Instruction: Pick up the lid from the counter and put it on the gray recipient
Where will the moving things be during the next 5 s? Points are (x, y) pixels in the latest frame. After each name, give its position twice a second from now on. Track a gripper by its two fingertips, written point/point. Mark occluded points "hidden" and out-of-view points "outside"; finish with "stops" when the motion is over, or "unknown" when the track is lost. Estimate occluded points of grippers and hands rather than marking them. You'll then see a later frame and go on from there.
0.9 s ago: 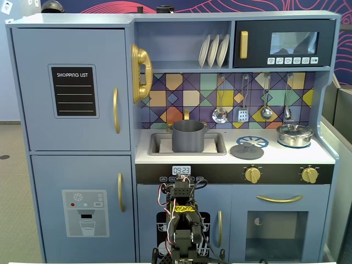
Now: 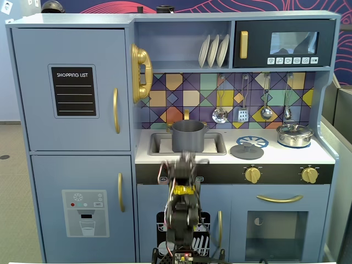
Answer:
gray lid: (247, 151) (247, 151) (247, 151) (247, 151) (247, 151) (247, 151) (245, 148) (231, 131) (201, 121) (190, 123) (188, 124)
black robot gripper: (185, 174)/(190, 174) (205, 162)/(212, 162) (225, 150)/(233, 150) (239, 145)/(252, 146) (243, 145)/(257, 148) (243, 146)/(256, 149) (243, 141)/(249, 143) (228, 125)/(234, 126) (198, 115)/(204, 115) (187, 117)/(193, 117) (185, 118)/(192, 118)

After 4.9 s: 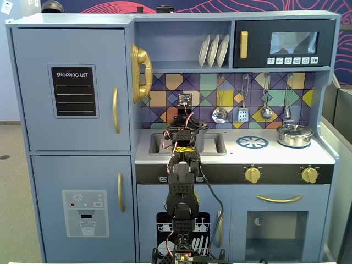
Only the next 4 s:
black robot gripper: (185, 118)/(191, 118) (185, 118)/(196, 119) (184, 118)/(195, 119) (184, 118)/(193, 119) (183, 118)/(191, 119) (181, 168)/(187, 168) (183, 197)/(187, 197) stops

